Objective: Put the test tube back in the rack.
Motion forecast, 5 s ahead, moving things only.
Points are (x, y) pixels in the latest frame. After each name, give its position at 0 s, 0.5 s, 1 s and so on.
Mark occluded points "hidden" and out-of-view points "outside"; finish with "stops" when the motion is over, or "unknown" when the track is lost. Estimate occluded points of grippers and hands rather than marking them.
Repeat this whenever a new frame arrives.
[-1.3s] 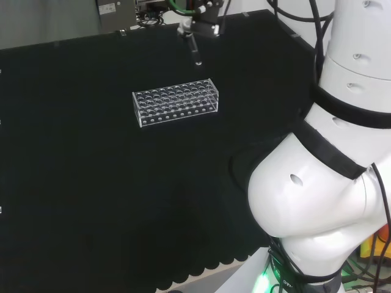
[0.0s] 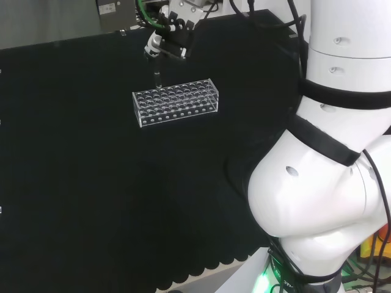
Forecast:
clear glass test tube: (157, 68) (159, 73) (158, 74) (157, 76) (156, 79) (155, 81) (155, 84) (155, 87) (156, 93) (156, 97) (155, 97)
robot's hand: (156, 56) (157, 62) (159, 61) (156, 63) (157, 65) (155, 70) (155, 73) (156, 76) (155, 83) (156, 91) (154, 88)

